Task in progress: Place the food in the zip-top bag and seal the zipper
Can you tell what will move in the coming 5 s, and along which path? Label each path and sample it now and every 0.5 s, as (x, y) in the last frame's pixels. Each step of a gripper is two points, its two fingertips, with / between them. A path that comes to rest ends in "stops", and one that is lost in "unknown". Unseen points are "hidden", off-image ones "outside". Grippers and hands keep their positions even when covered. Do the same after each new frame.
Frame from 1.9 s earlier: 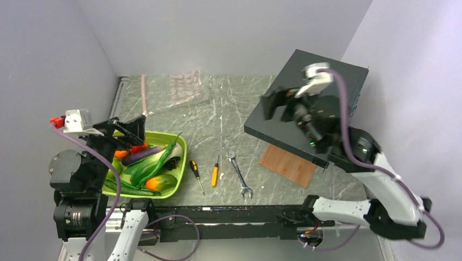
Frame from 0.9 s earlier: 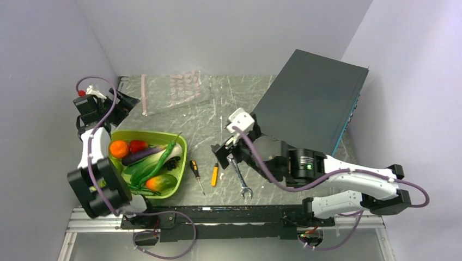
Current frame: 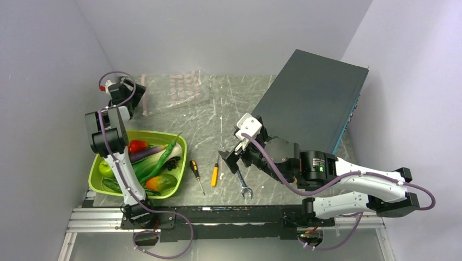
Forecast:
clear zip-top bag with pink zipper: (175, 93) (175, 90) (174, 84) (179, 94) (187, 99) (190, 100) stops
robot's left gripper: (137, 101)/(145, 87) (147, 92)/(147, 92) (145, 77)/(145, 77) (164, 91)/(164, 91) (162, 97)/(165, 94) (170, 116)/(179, 104) (207, 117)/(216, 104) (205, 129)/(209, 118) (198, 130)/(202, 118) (195, 128)/(198, 118) (192, 124)/(195, 117)
robot's right gripper: (220, 150)/(240, 128) (222, 149)/(242, 126) (219, 150)/(239, 129) (195, 131)/(218, 118) (188, 117)/(209, 104) (206, 123)/(227, 109) (226, 118)/(250, 105) (247, 120)/(270, 107) (252, 124)/(274, 110) stops

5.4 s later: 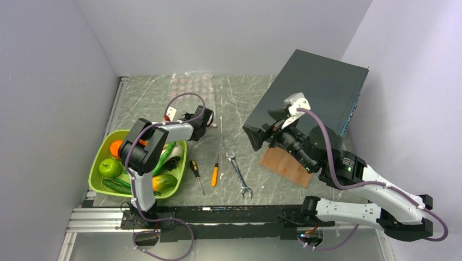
clear zip-top bag with pink zipper: (192, 100) (186, 97) (185, 100) (194, 105) (203, 107) (207, 107) (208, 107) stops
robot's left gripper: (192, 120)/(192, 120) (184, 94)/(184, 94) (182, 98)/(182, 98) (187, 102)/(187, 102) (187, 101)/(187, 101) (188, 102)/(188, 102) (190, 102)/(190, 102) (180, 101)/(192, 92) (180, 97)/(188, 92) (190, 103)/(193, 101) (180, 101)/(189, 95)
robot's right gripper: (245, 124)/(268, 110) (226, 120)/(250, 106) (197, 122)/(218, 110) (197, 113)/(207, 106) (191, 118)/(202, 109) (187, 114)/(199, 105) (191, 112)/(198, 107) (202, 106)/(202, 106) (210, 100)/(210, 100) (205, 105)/(205, 105) (207, 105)/(208, 104)

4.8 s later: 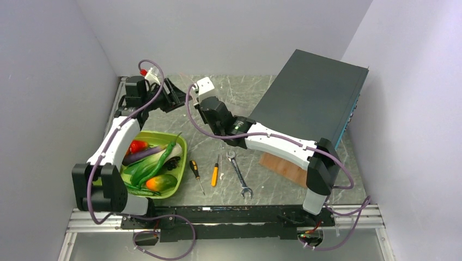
robot's left gripper: (184, 103)/(192, 98) (183, 101)/(189, 97) (191, 101)/(191, 101) (193, 102)/(193, 102) (189, 103)/(194, 100) (165, 116)/(182, 113) (157, 172)/(171, 165) (156, 159)/(173, 156) (159, 149)/(172, 151) (167, 145)/(174, 147) (169, 146)/(171, 146)

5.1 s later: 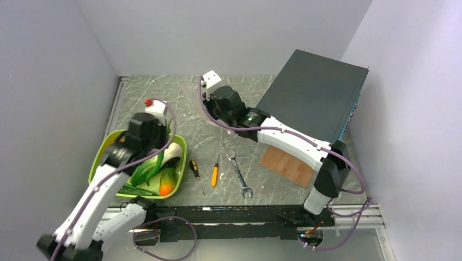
clear zip-top bag with pink zipper: (208, 112) (208, 114) (207, 115) (204, 115) (200, 114) (196, 113) (194, 112) (193, 108) (192, 106) (192, 107) (193, 110)
long green chili pepper: (161, 151) (162, 117) (166, 91) (174, 97) (182, 104) (187, 109) (193, 117) (195, 121) stops
robot's left gripper: (165, 135)/(167, 135) (147, 110)/(149, 111) (162, 86)/(163, 87) (166, 88)/(168, 89) (172, 96)/(174, 97) (178, 100)/(180, 100) (171, 105)/(185, 101) (151, 115)/(168, 109) (148, 148)/(169, 142) (159, 155)/(179, 152) (160, 179)/(176, 172)
robot's right gripper: (208, 104)/(208, 104) (202, 107)/(203, 107) (197, 111)/(197, 111) (196, 112)/(196, 112) (192, 107)/(192, 107) (188, 104)/(188, 104) (188, 105)/(189, 104) (191, 99)/(191, 99) (192, 100)/(192, 100) (193, 102)/(194, 102) (194, 105)/(195, 104)

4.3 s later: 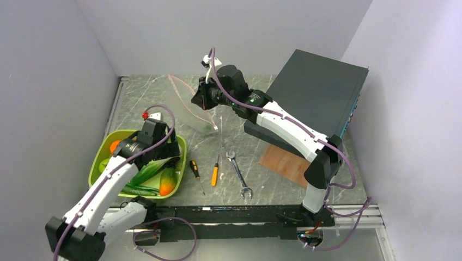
clear zip-top bag with pink zipper: (192, 106) (192, 109) (193, 111) (193, 111) (195, 115) (197, 117) (199, 119) (202, 121) (203, 122) (202, 122) (192, 119)
long green chili pepper: (195, 122) (195, 124) (195, 125) (195, 125) (197, 127) (201, 129) (205, 131) (210, 133) (215, 134) (211, 133) (198, 132)
green and orange mango: (168, 182) (169, 182) (169, 180) (168, 168) (171, 127) (176, 114) (180, 113) (184, 111) (183, 114) (185, 119) (195, 124)
robot's left gripper: (156, 155)/(176, 151) (161, 171)/(177, 166) (162, 183)/(177, 177) (161, 170)/(174, 163) (167, 128)/(175, 125) (180, 90)/(186, 88) (180, 89)/(187, 91) (179, 110)/(187, 111) (174, 112)/(186, 103) (179, 122)/(185, 112) (165, 121)/(174, 111)
robot's right gripper: (192, 100)/(193, 100) (194, 104)/(194, 104) (194, 105)/(194, 105) (194, 105)/(194, 105) (193, 108)/(193, 108) (194, 110)/(194, 110) (194, 109)/(194, 109) stops

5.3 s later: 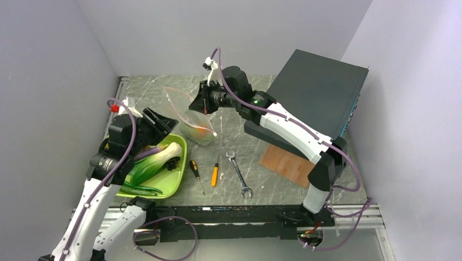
bunch of dark grapes: (170, 163) (170, 163) (170, 163) (170, 163) (170, 163) (170, 163) (170, 160) (168, 157) (169, 152) (166, 133) (180, 99)
robot's left gripper: (169, 128)/(177, 121) (145, 142)/(165, 134) (162, 168)/(169, 161) (167, 165)/(173, 157) (166, 165)/(173, 156) (163, 171)/(173, 160) (165, 164)/(174, 155) (167, 158)/(168, 157) (163, 150)/(164, 149) (159, 134)/(160, 134) (173, 95)/(174, 96)

